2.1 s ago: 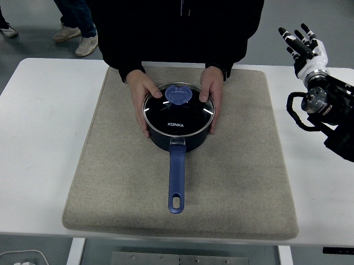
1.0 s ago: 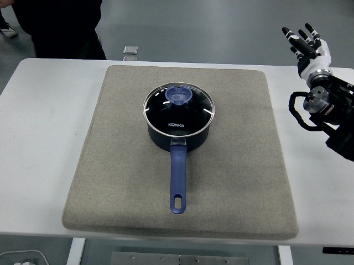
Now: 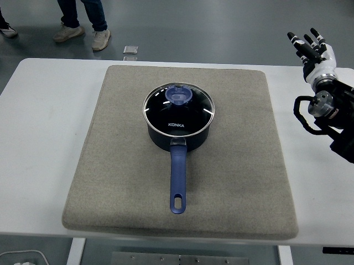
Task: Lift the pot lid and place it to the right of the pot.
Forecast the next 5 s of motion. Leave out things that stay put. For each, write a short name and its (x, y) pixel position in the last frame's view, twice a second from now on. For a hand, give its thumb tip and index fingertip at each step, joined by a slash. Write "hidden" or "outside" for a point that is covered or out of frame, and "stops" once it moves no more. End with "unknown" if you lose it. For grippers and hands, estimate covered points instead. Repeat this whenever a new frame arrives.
white and black robot hand: (289, 34)/(312, 29) (307, 20)/(330, 15) (324, 6)/(345, 0) outside outside (261, 15)/(230, 0) (236, 38)/(199, 2) (214, 70)/(175, 31) (205, 90)/(166, 60) (202, 98)/(164, 73) (202, 104)/(162, 82)

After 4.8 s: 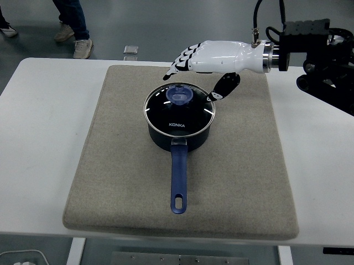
glass lid with blue knob: (179, 109) (179, 109) (179, 109) (179, 109) (178, 109) (180, 109) (195, 110) (198, 110) stops
dark saucepan with blue handle: (178, 127) (178, 127) (178, 127) (178, 127) (178, 127) (180, 127) (189, 127) stops
white and black robot hand: (202, 102)/(164, 79) (202, 106)/(160, 86) (201, 105)/(160, 85) (202, 106)/(162, 86) (199, 110)/(161, 91) (198, 110)/(162, 94) (194, 109)/(175, 103) (189, 106)/(175, 102) (187, 103)/(169, 97) (193, 106)/(163, 96) (202, 111)/(168, 99)

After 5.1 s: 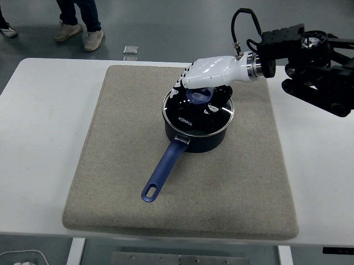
glass lid with blue knob: (198, 110) (198, 110) (198, 109) (198, 109) (199, 110) (199, 106) (202, 90) (226, 61) (258, 67) (269, 87) (272, 104)
white and black robot hand: (204, 113)/(170, 99) (207, 109)/(174, 96) (210, 106)/(179, 94) (211, 104)/(182, 95) (211, 105)/(183, 97) (211, 100)/(184, 93) (214, 85)/(188, 77) (233, 59)/(214, 49) (263, 65)/(246, 57) (273, 85)/(256, 78) (277, 101)/(259, 95)

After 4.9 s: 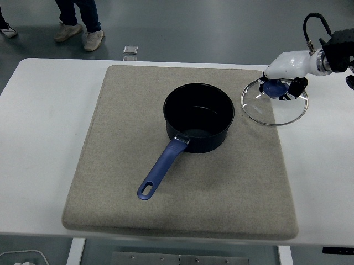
glass lid with blue knob: (274, 102) (265, 114) (258, 116) (256, 117) (254, 118) stops
white and black robot hand: (279, 98)/(261, 93) (269, 111)/(251, 105) (261, 114)/(243, 107) (260, 114)/(242, 107) (260, 116)/(238, 104) (264, 101)/(236, 83) outside outside (304, 0)/(329, 0) (285, 0)/(311, 0) (278, 6)/(304, 0)

